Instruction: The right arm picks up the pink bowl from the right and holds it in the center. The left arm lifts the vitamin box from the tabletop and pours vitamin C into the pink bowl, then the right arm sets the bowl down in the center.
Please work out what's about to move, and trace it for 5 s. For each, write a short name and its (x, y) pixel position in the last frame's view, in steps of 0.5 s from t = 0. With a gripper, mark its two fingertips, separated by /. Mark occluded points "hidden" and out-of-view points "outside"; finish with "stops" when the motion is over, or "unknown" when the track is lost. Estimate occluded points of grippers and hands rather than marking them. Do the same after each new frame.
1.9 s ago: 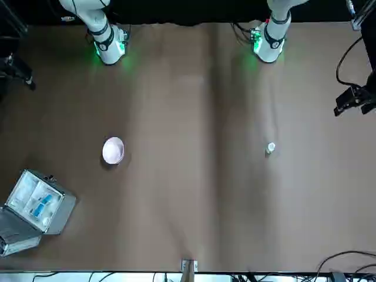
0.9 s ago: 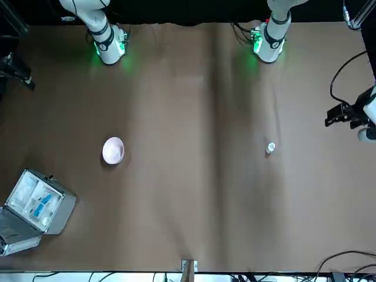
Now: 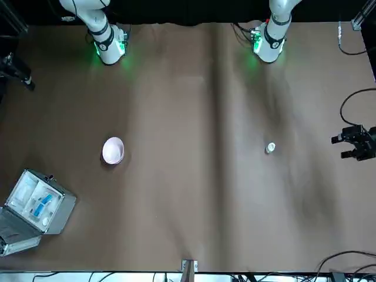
left gripper: (34, 87)/(32, 90) (47, 90)/(50, 103) (64, 112)/(66, 121) (82, 134)/(82, 140) (98, 154)/(96, 156) (103, 153)/(101, 155) (108, 152)/(106, 155) (107, 152)/(105, 154) stops
right gripper: (332, 141)/(341, 156) (325, 145)/(329, 168) (310, 143)/(312, 166) (294, 141)/(294, 163) (280, 139)/(279, 160) (277, 138)/(275, 158) (274, 137)/(272, 157) (271, 140)/(269, 154) (268, 142)/(266, 152) (266, 143)/(264, 152) (261, 144)/(258, 153)

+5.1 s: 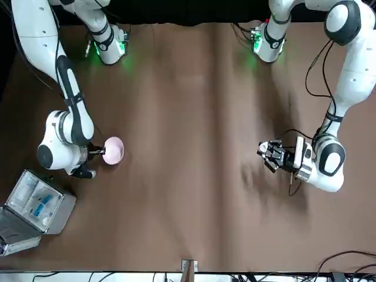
pink bowl: (113, 150) (121, 152) (138, 148) (156, 143) (173, 138) (181, 134) (187, 129) (190, 130) stops
small white vitamin bottle: (263, 148) (253, 148) (239, 146) (224, 144) (209, 143) (199, 146) (196, 148) (194, 150) (195, 153) (193, 151) (194, 147)
left gripper: (105, 150)/(103, 152) (114, 151)/(111, 154) (131, 147)/(128, 150) (150, 142)/(147, 145) (168, 137)/(165, 140) (175, 132)/(172, 136) (181, 128)/(178, 132) (184, 129)/(181, 133) stops
right gripper: (260, 144)/(257, 153) (251, 142)/(248, 152) (237, 142)/(233, 151) (221, 141)/(218, 150) (206, 140)/(203, 149) (197, 144)/(194, 152) (193, 147)/(191, 154) (192, 148)/(189, 155) (193, 150)/(189, 156) (192, 148)/(188, 154) (195, 145)/(190, 150)

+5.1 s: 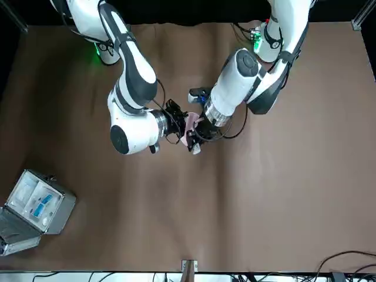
right gripper: (196, 145)/(190, 150) (203, 147)/(194, 152) (199, 144)/(189, 147) (195, 143)/(184, 146) (196, 144)/(185, 146) (197, 143)/(186, 145) (199, 143)/(188, 146) (199, 143)/(189, 146) (198, 144)/(187, 146) stops

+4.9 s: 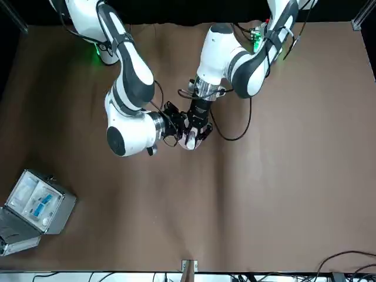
small white vitamin bottle: (192, 139) (192, 140) (192, 140) (193, 140) (194, 140) (197, 143) (198, 144) (200, 144) (201, 145) (207, 145) (214, 145)
right gripper: (196, 142)/(186, 143) (196, 144)/(185, 145) (197, 144)/(186, 145) (197, 143)/(186, 144) (199, 144)/(188, 145) (201, 145)/(190, 147) (203, 145)/(192, 148) (204, 145)/(194, 148) (205, 144)/(196, 149) (210, 143)/(203, 150) (216, 141)/(212, 152)

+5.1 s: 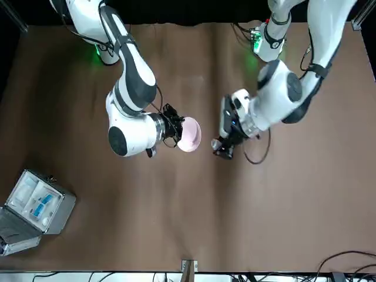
pink bowl: (189, 135) (181, 142) (169, 152) (148, 165) (130, 169) (155, 159) (176, 157) (187, 155) (188, 156) stops
small white vitamin bottle: (216, 145) (237, 152) (256, 157) (272, 165) (283, 166) (281, 165) (280, 163) stops
left gripper: (182, 133)/(179, 137) (174, 141)/(172, 144) (163, 150)/(160, 154) (140, 163)/(137, 166) (122, 166)/(119, 169) (147, 158)/(144, 160) (171, 156)/(168, 158) (182, 154)/(180, 157) (184, 155)/(182, 157) stops
right gripper: (218, 140)/(214, 152) (234, 146)/(234, 159) (251, 150)/(251, 163) (267, 159)/(267, 171) (278, 160)/(278, 172) (276, 160)/(276, 170) (276, 159)/(276, 168) (274, 158)/(274, 167) (276, 158)/(277, 172) (279, 157)/(281, 179) (283, 161)/(284, 184)

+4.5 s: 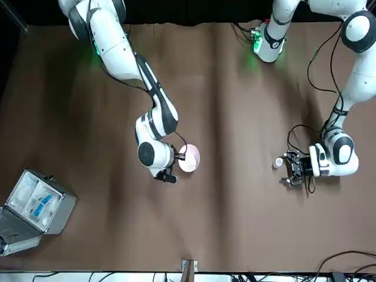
left gripper: (185, 156)/(183, 159) (186, 157)/(183, 159) (187, 158)/(183, 159) (165, 158)/(162, 162) (143, 158)/(142, 164) (96, 149)/(95, 156) (76, 136)/(75, 143) (69, 126)/(67, 132) (59, 119)/(58, 125) (56, 114)/(55, 120) (54, 109)/(52, 116)
right gripper: (280, 157)/(281, 179) (283, 161)/(284, 185) (287, 165)/(287, 190) (265, 152)/(267, 180) (244, 138)/(246, 169) (248, 133)/(259, 164) (260, 134)/(278, 162) (271, 134)/(295, 158) (267, 137)/(294, 146) (278, 140)/(304, 146) (288, 143)/(314, 146)

